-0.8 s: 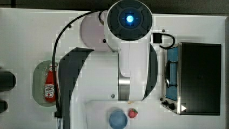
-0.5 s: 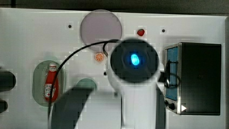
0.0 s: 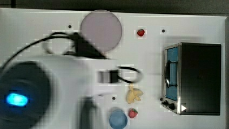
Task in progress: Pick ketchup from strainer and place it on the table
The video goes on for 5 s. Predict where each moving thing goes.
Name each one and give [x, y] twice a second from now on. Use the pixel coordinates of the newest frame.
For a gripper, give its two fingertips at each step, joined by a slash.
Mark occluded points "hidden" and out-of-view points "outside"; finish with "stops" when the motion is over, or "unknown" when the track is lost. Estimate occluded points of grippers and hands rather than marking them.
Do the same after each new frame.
red ketchup bottle: hidden [52, 83] [52, 83] [52, 83] [52, 83] [52, 83] [51, 82] [45, 80] [35, 77] [42, 66] [85, 49]
gripper: [101, 80]/[79, 62] [52, 92]/[32, 85] [36, 99]/[16, 97] [47, 97]/[29, 97] [57, 96]/[41, 97] [55, 93]/[40, 93] [58, 90]/[47, 90] [55, 89]/[45, 89] [38, 89]/[25, 86] [41, 80]/[27, 76] [84, 60]/[72, 54]

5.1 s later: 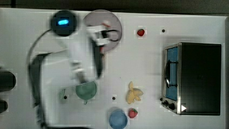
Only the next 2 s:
red ketchup bottle: [97, 45] hidden [135, 52] [131, 56] [128, 60]
gripper: [97, 57]/[85, 51] [139, 61]/[128, 55] [135, 66]/[124, 60] [126, 79]/[113, 73] [133, 65]/[117, 57]

